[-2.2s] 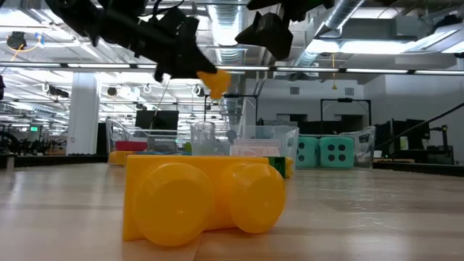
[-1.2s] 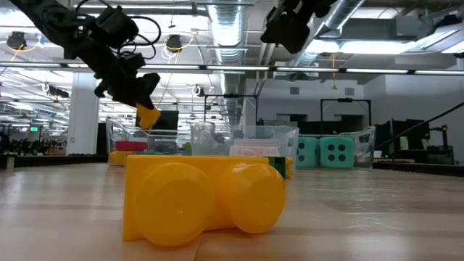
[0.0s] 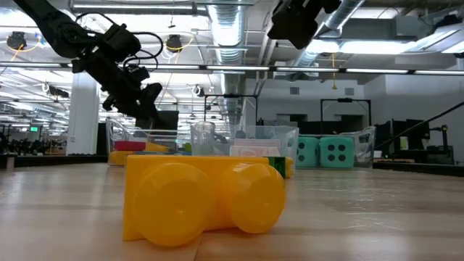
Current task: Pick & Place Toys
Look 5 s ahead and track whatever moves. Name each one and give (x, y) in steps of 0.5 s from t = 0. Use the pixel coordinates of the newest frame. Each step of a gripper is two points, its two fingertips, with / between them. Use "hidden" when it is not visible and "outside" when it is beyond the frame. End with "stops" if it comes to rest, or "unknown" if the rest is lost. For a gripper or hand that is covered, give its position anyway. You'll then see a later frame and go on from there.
robot's left gripper: (148, 119)/(158, 119) (164, 64)/(170, 57) (166, 19)/(170, 10) (173, 13)/(177, 5) (174, 15)/(178, 6) stops
robot's right gripper: (270, 37)/(290, 9) (269, 13)/outside outside (229, 31)/(244, 57) (197, 101)/(226, 117) (203, 109)/(234, 127) (198, 151)/(233, 154) (211, 175)/(243, 170) (213, 176)/(242, 170) (235, 174)/(252, 169) (176, 135)/(191, 128)

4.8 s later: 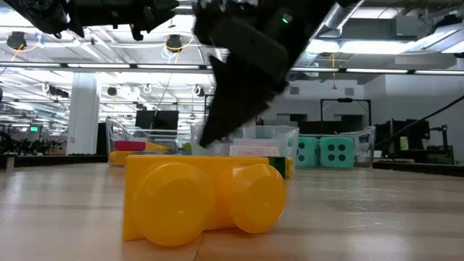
wide yellow toy block: hidden hidden hidden hidden (193, 144) (211, 101) (233, 47) (236, 26) (228, 27) (220, 29) (215, 40)
robot's left gripper: (175, 13)/(179, 4) (177, 13)/(181, 4) (178, 13)/(181, 3) (178, 13)/(181, 3) (178, 13)/(181, 3) (181, 7)/outside outside (199, 23)/outside (208, 34)/(208, 4) (214, 29)/outside (228, 29)/(228, 12)
robot's right gripper: (202, 140)/(217, 136) (186, 160)/(200, 147) (196, 175)/(206, 165) (196, 175)/(207, 166) (197, 167)/(205, 161) (235, 61)/(246, 52) (248, 34)/(258, 16) (234, 35)/(242, 15) (219, 35)/(226, 17) stops

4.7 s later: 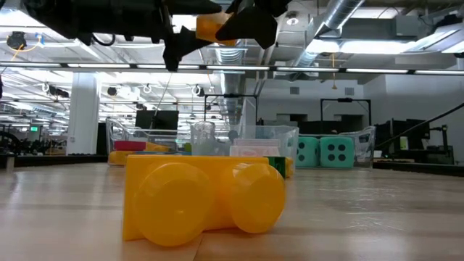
wide yellow toy block: (217, 29) (214, 47) (211, 65) (193, 80) (164, 93) (181, 117) (183, 136) (168, 147) stops
robot's left gripper: (220, 35)/(220, 9) (227, 29)/(228, 14) (224, 54)/(226, 42) (193, 71)/(198, 66) (166, 91)/(173, 91) (182, 116)/(189, 115) (185, 114)/(193, 112) (184, 114)/(194, 112) (186, 105)/(195, 103) (180, 46)/(188, 39) (174, 20)/(181, 11)
robot's right gripper: (218, 37)/(226, 19) (219, 37)/(226, 19) (215, 38)/(226, 18) (223, 35)/(236, 12) (233, 30)/(249, 9) (241, 32)/(256, 12) (242, 31)/(258, 12) (244, 31)/(261, 11) (239, 40)/(262, 33) (233, 72)/(262, 88) (236, 98)/(275, 122)

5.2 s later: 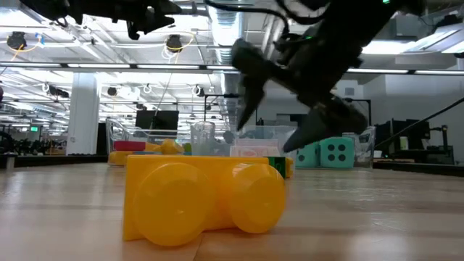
small green block: (275, 167) (275, 167) (275, 167) (274, 159) (272, 132) hidden hidden hidden hidden hidden hidden
robot's left gripper: (174, 20)/(181, 11) (178, 15)/(184, 4) (179, 13)/(184, 3) (179, 13)/(184, 3) (182, 10)/outside (188, 6)/(183, 1) outside outside outside outside outside
robot's right gripper: (239, 129)/(282, 149) (249, 162)/(294, 176) (255, 163)/(292, 174) (264, 165)/(282, 170) (254, 131)/(266, 135) (261, 13)/(272, 18) outside outside outside (288, 29)/(292, 24) (326, 38)/(332, 37)

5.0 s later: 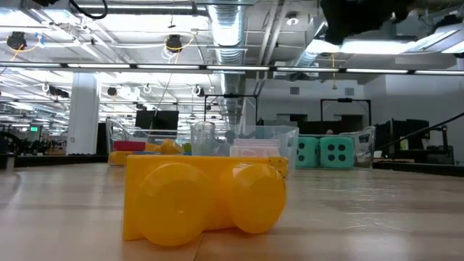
robot's left gripper: outside outside outside outside outside outside outside outside outside outside (156, 18)/(162, 24)
robot's right gripper: (326, 38)/(332, 37) (283, 34)/(289, 34) outside outside outside outside outside outside outside outside outside/(208, 1)

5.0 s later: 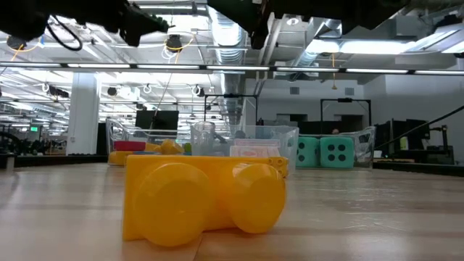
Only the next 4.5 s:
small green block: (162, 25) (176, 71) (192, 115) hidden hidden hidden hidden hidden hidden hidden
robot's left gripper: (156, 18)/(162, 24) (172, 68)/(176, 69) (189, 114)/(193, 113) (191, 125)/(195, 124) (189, 127)/(193, 126) (190, 126)/(194, 125) (189, 125)/(196, 124) (195, 73)/(201, 69) (188, 21)/(191, 13) (189, 20)/(192, 12)
robot's right gripper: outside/(208, 1) outside/(209, 0) outside/(210, 4) outside outside outside outside/(210, 0) outside/(220, 34) (248, 54)/(270, 90) (225, 112)/(257, 131)

